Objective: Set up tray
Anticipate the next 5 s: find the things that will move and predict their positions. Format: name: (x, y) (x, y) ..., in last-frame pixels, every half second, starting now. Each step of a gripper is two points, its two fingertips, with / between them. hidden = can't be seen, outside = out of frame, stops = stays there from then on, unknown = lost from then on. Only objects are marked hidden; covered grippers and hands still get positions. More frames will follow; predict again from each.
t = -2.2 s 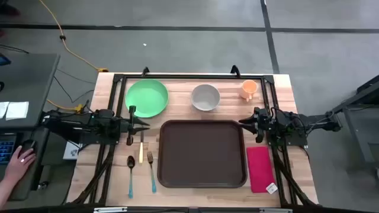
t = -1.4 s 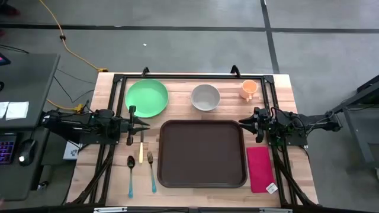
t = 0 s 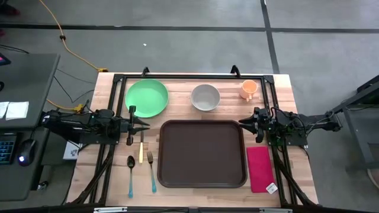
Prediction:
robot's right gripper: (239, 125)/(239, 122) (239, 125)/(239, 122) (239, 125)/(239, 122) (239, 124)/(239, 122) (239, 123)/(239, 120) (239, 123)/(239, 120) (239, 123)/(239, 120) (239, 123)/(239, 120) (239, 119)/(240, 117) (242, 110)/(243, 107) (255, 97)/(257, 94)

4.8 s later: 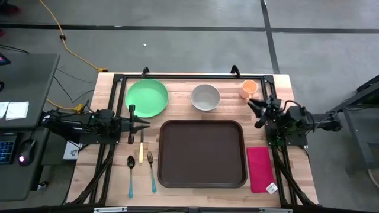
robot's right gripper: (248, 102)/(250, 99) (257, 93)/(260, 90) (248, 94)/(251, 91) (248, 88)/(251, 84) (250, 86)/(253, 83) (253, 83)/(256, 81) (255, 82)/(258, 80) (253, 85)/(256, 84) stops

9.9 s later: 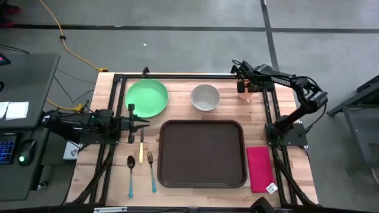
peach mug: (247, 91) (247, 91) (247, 92) (245, 95) (244, 98) (240, 104) (234, 106) (228, 101) (222, 99) (217, 106) (212, 113)
robot's right gripper: (254, 91)/(255, 91) (254, 91)/(254, 91) (253, 90)/(253, 90) (253, 90)/(253, 90) (253, 95)/(253, 95) (246, 101)/(246, 101) (240, 103)/(240, 103) (240, 95)/(240, 95) (229, 93)/(229, 93) (223, 96)/(223, 96) (221, 105)/(221, 105)

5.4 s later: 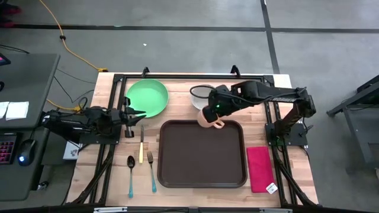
peach mug: (208, 119) (202, 125) (196, 131) (199, 129) (201, 128) (201, 134) (199, 135) (197, 136) (195, 136) stops
robot's left gripper: (146, 112)/(146, 116) (143, 113)/(143, 116) (153, 115)/(153, 119) (164, 116)/(164, 120) (164, 119)/(164, 122) (164, 121)/(163, 124) (160, 125)/(159, 129) (152, 126)/(151, 130) stops
robot's right gripper: (217, 111)/(217, 111) (209, 116)/(209, 116) (203, 123)/(203, 123) (205, 122)/(205, 122) (206, 120)/(206, 120) (205, 126)/(205, 126) (204, 126)/(204, 126) (200, 129)/(200, 129) (198, 129)/(198, 129) stops

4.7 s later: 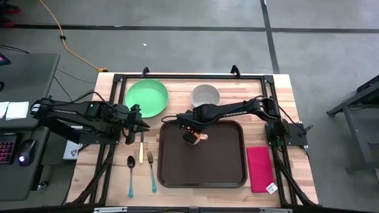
robot's left gripper: (150, 127)/(150, 130) (150, 127)/(150, 130) (150, 127)/(150, 130) (150, 127)/(150, 130) (150, 126)/(150, 129) (150, 126)/(150, 129) (154, 124)/(154, 128) (164, 126)/(164, 130) (169, 127)/(168, 131) stops
robot's right gripper: (197, 128)/(197, 128) (196, 130)/(196, 130) (196, 131)/(196, 131) (196, 131)/(196, 130) (195, 132)/(197, 129) (195, 131)/(197, 128) (193, 126)/(195, 124) (198, 122)/(200, 120) (209, 109)/(211, 106) (226, 86)/(229, 84) (232, 84)/(234, 82)

